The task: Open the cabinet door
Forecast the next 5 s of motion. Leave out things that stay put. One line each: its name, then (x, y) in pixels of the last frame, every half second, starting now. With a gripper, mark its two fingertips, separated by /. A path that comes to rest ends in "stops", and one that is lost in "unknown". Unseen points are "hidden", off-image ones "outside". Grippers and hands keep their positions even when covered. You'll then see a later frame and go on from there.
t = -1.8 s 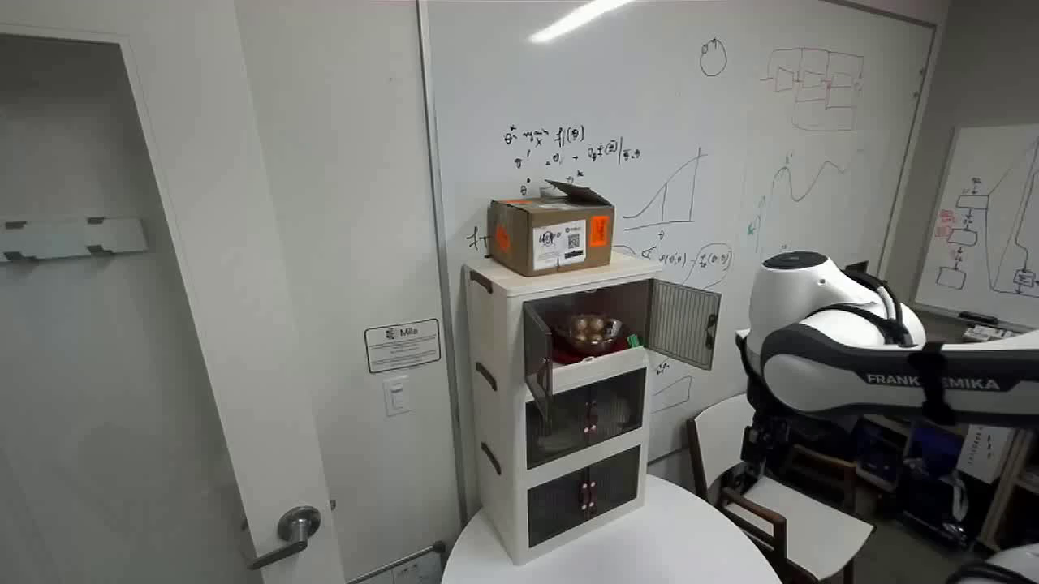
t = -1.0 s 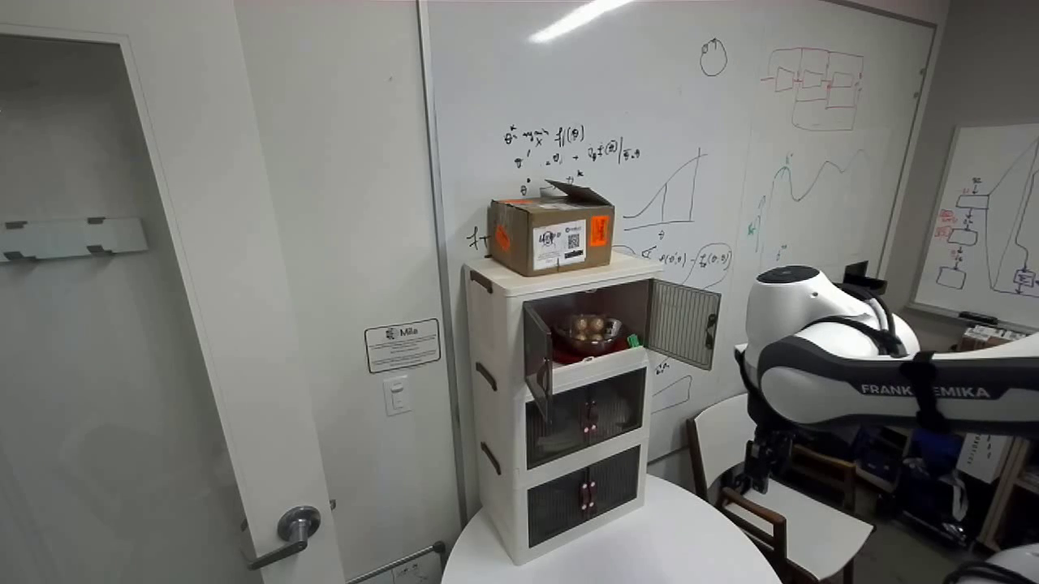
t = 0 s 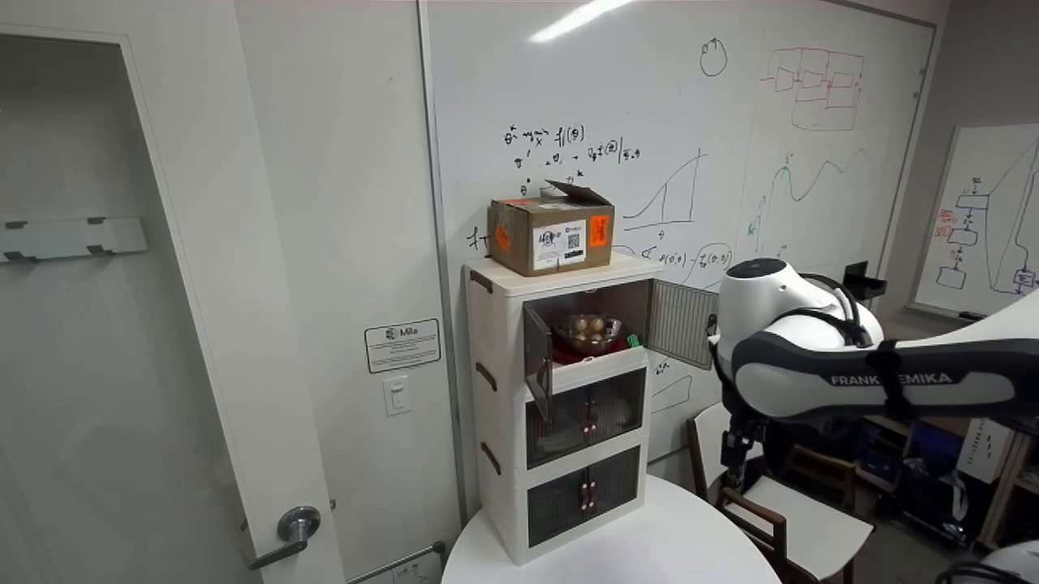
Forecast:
gripper: (757, 439)/(736, 474) (739, 435)/(715, 471) (746, 445)/(721, 482) (749, 444)/(735, 485) (744, 453)/(733, 494) (745, 464)/(725, 499) (695, 484)/(666, 505) (650, 480)/(618, 488) (626, 455)/(594, 451) (615, 452)/(584, 442) (612, 447)/(583, 434)

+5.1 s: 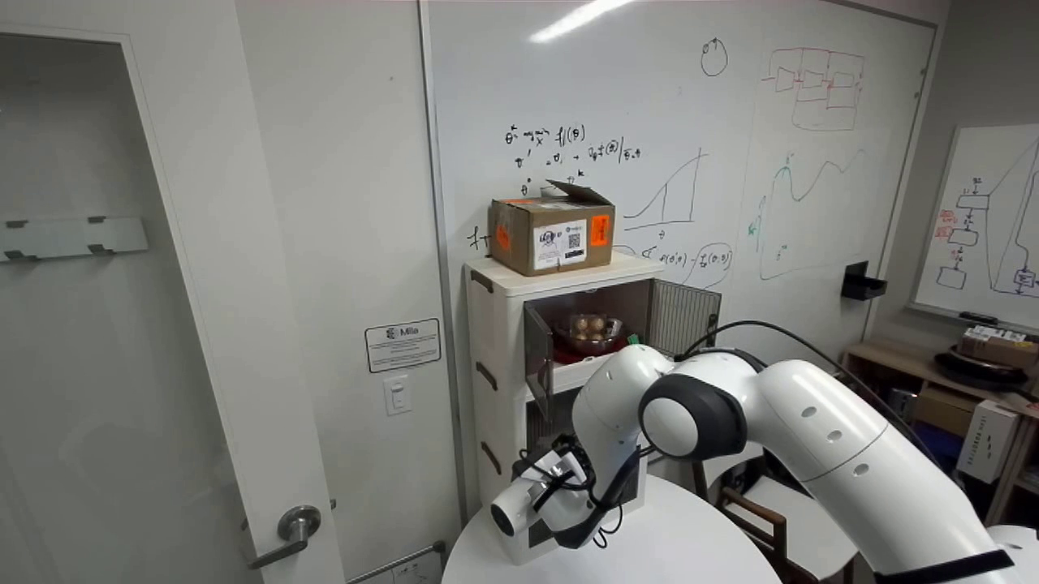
gripper: (611, 446)/(582, 432) (615, 442)/(586, 426) (622, 443)/(594, 427) (611, 445)/(583, 429) (605, 439)/(577, 424) (609, 434)/(583, 422) (601, 428)/(586, 422) (591, 429)/(590, 429) (598, 447)/(596, 446) (595, 440)/(578, 434) (595, 432)/(567, 421)

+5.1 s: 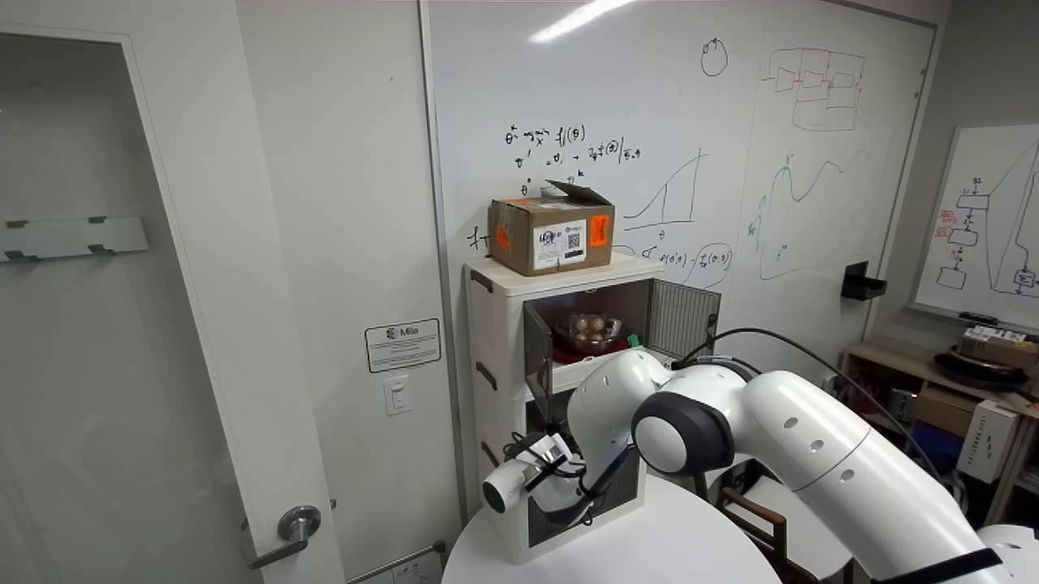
gripper: (595, 432)/(567, 421) (598, 430)/(570, 418) (613, 433)/(587, 419) (607, 430)/(590, 422) (597, 427)/(595, 427) (600, 434)/(599, 434) (605, 446)/(600, 444) (615, 458)/(592, 452) (612, 467)/(579, 462) (608, 474)/(572, 480) (617, 477)/(579, 491)

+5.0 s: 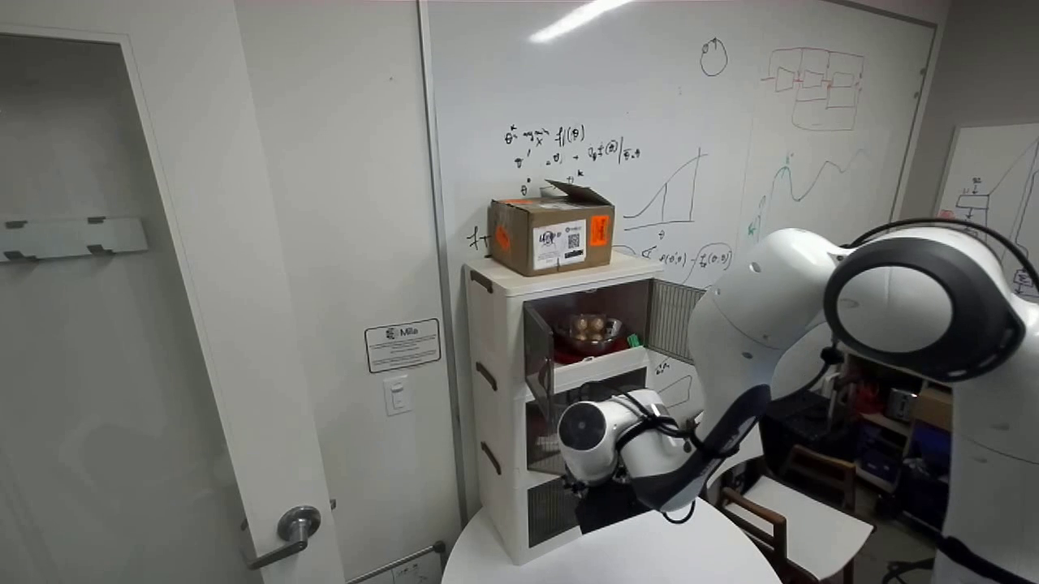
gripper: (617, 477)/(579, 491) (654, 474)/(621, 499) (641, 407)/(608, 427) (640, 416)/(607, 435) (620, 421)/(592, 443) (611, 409)/(587, 433) (598, 405)/(576, 430) (581, 417)/(560, 441) (575, 411)/(549, 429) (586, 406)/(556, 418) (615, 393)/(583, 403)

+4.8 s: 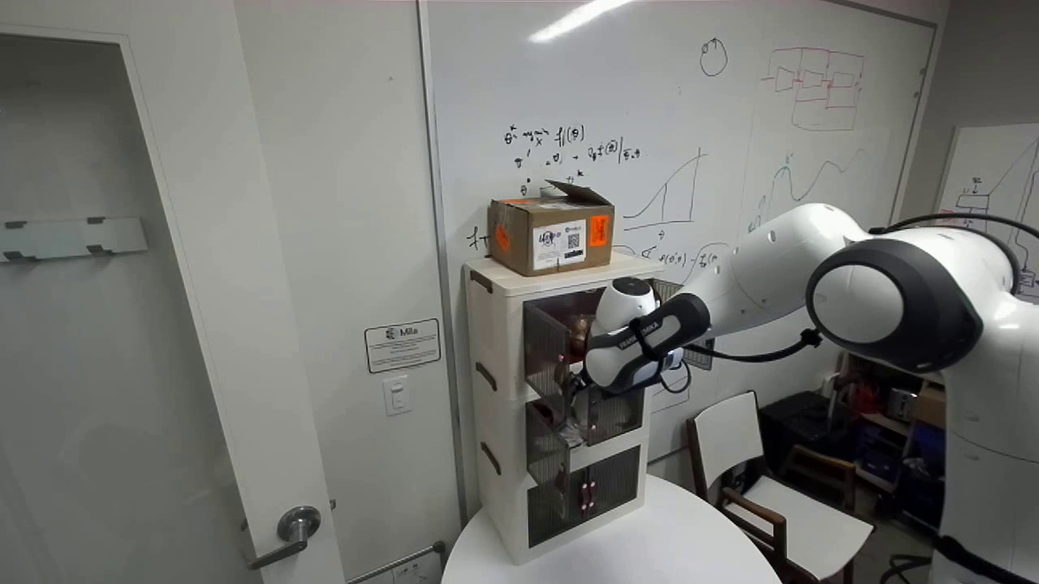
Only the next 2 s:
gripper: (603, 392)/(572, 402) (636, 403)/(604, 414) (666, 432)/(637, 446) (651, 442)/(625, 456) (683, 437)/(656, 449)

